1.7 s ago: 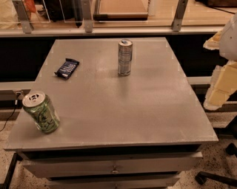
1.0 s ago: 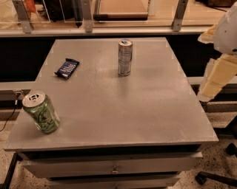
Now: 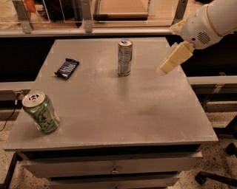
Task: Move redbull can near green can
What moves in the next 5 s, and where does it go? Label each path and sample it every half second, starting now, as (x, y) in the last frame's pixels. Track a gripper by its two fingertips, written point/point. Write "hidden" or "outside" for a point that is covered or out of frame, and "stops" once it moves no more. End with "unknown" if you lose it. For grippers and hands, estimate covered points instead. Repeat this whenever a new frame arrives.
robot gripper: (160, 72)/(171, 29) (154, 69)/(166, 26) (145, 62)/(158, 23) (137, 61)/(150, 28) (131, 65)/(143, 34) (129, 69)/(139, 39) (127, 69)/(137, 39) (126, 71)/(136, 42) (126, 73)/(137, 45) (125, 74)/(135, 47) (121, 75)/(130, 48)

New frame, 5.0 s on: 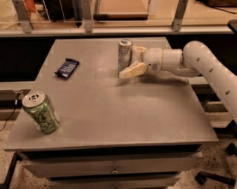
silver and blue Red Bull can: (125, 58) (125, 58) (124, 56) (124, 54) (123, 45) (124, 33) (123, 28) (123, 28) (126, 28) (127, 29) (127, 30)
robot gripper: (121, 75)/(130, 48) (118, 73)/(126, 49) (118, 69)/(123, 51) (118, 65)/(121, 52) (117, 56)/(120, 42) (117, 46)/(120, 30) (116, 43)/(120, 25) (116, 43)/(119, 23) (119, 43)/(120, 21) stops

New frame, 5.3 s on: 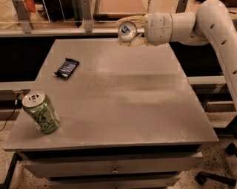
silver and blue Red Bull can: (127, 31) (129, 32) (130, 35) (134, 37) (134, 38) (136, 37) (137, 36) (142, 36) stops
robot gripper: (120, 42)/(118, 22) (121, 43)/(120, 22) (121, 43)/(120, 24) (125, 41)/(125, 23) (124, 40)/(124, 23) (126, 38)/(126, 23) (126, 37)/(126, 24) (131, 35)/(131, 26) (130, 34)/(130, 28) (130, 34)/(131, 28) (131, 32)/(131, 31)

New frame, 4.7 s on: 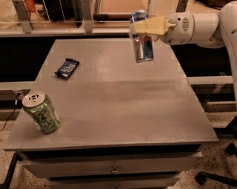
silver and blue Red Bull can: (142, 36) (142, 37) (144, 42) (145, 48) (144, 54) (143, 58) (142, 66) (141, 73) (144, 79) (146, 83) (144, 83)
robot gripper: (130, 33)/(131, 29) (131, 32)/(132, 32) (133, 35)/(134, 39) (134, 39)/(135, 48) (133, 43)/(135, 56) (134, 47)/(135, 60) (133, 56)/(134, 69) (133, 63)/(134, 77) (135, 69)/(137, 83) (137, 72)/(138, 87) (134, 72)/(136, 87)

